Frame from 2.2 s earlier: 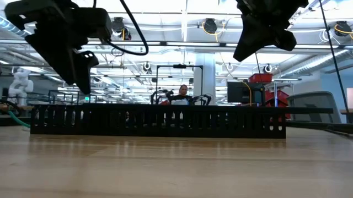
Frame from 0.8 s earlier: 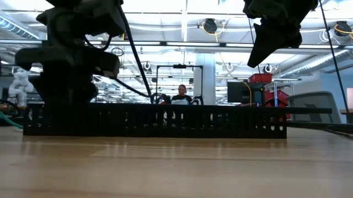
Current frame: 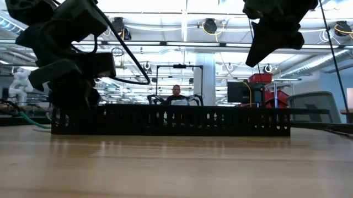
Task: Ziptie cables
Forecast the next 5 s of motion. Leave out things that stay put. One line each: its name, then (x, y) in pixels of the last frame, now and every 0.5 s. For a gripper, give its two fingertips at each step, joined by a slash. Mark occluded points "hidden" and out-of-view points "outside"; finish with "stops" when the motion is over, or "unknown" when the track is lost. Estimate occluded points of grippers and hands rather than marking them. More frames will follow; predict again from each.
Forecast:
black slotted cable duct: (171, 120) (176, 120) (177, 121) (177, 121) (177, 121) (178, 121) (178, 121) (181, 120) (186, 121) (190, 121) (190, 121)
black duct cover: (212, 108) (214, 108) (220, 108) (224, 108) (220, 108) (199, 108) (179, 108) (179, 108) (184, 108) (189, 107) (189, 107)
robot's left gripper: (100, 140)/(94, 142) (108, 137)/(102, 139) (102, 140)/(94, 143) (103, 139)/(94, 142) (104, 138)/(95, 142) (105, 138)/(97, 141) (107, 136)/(100, 140) (108, 136)/(101, 139) (112, 133)/(100, 138) (135, 113)/(126, 110) (95, 66)/(88, 64)
robot's right gripper: (247, 64)/(249, 65) (249, 67)/(252, 68) (310, 100)/(311, 100) (325, 98)/(325, 98) outside (317, 123)/(317, 123) (284, 118)/(284, 118) (306, 109)/(306, 109) (291, 108)/(291, 108) (293, 108)/(293, 108) (298, 108)/(298, 108)

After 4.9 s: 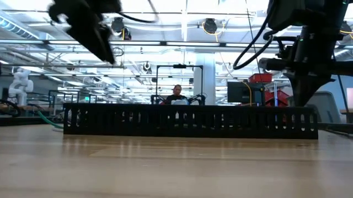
black slotted cable duct: (190, 121) (190, 121) (190, 121) (190, 121) (190, 121) (188, 121) (186, 121) stops
robot's left gripper: (117, 66)/(110, 64) (64, 93)/(64, 93) (60, 112)/(60, 112) (58, 118)/(58, 118) (58, 118)/(58, 119) (57, 119)/(57, 119) (61, 118)/(61, 118) (67, 115)/(67, 115) (67, 131)/(67, 131) (47, 107)/(47, 107) (108, 25)/(108, 25)
robot's right gripper: (297, 108)/(297, 108) (325, 105)/(325, 105) outside (331, 134)/(331, 134) (313, 118)/(313, 118) (311, 134)/(311, 134) (307, 140)/(307, 140) (309, 140)/(309, 140) (310, 141)/(310, 141) (313, 140)/(313, 140) outside

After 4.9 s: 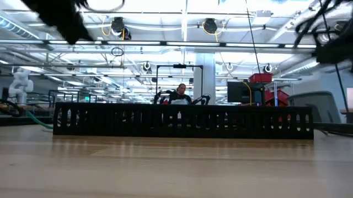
robot's left gripper: (92, 44)/(92, 44) (103, 14)/(103, 14) (103, 41)/(103, 41) (110, 40)/(110, 40) (109, 48)/(109, 48) (109, 47)/(109, 47) (109, 48)/(109, 48) (106, 72)/(106, 72) (93, 87)/(93, 87) (90, 86)/(90, 86) (90, 86)/(90, 86)
robot's right gripper: outside (296, 40)/(296, 40) (297, 13)/(297, 13) (285, 17)/(285, 17) (306, 9)/(306, 9) (303, 30)/(303, 30) (276, 54)/(276, 54) (272, 74)/(272, 74) (279, 64)/(279, 64) (276, 64)/(276, 64) (274, 61)/(274, 61)

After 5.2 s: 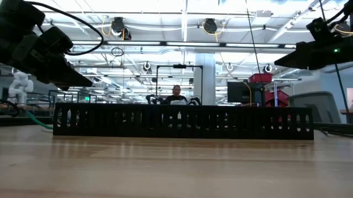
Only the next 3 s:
robot's right gripper: (274, 62)/(274, 62) (276, 49)/(276, 49) (280, 46)/(280, 46) (280, 46)/(280, 46) (280, 46)/(280, 46) (293, 38)/(293, 38) (292, 39)/(292, 39)

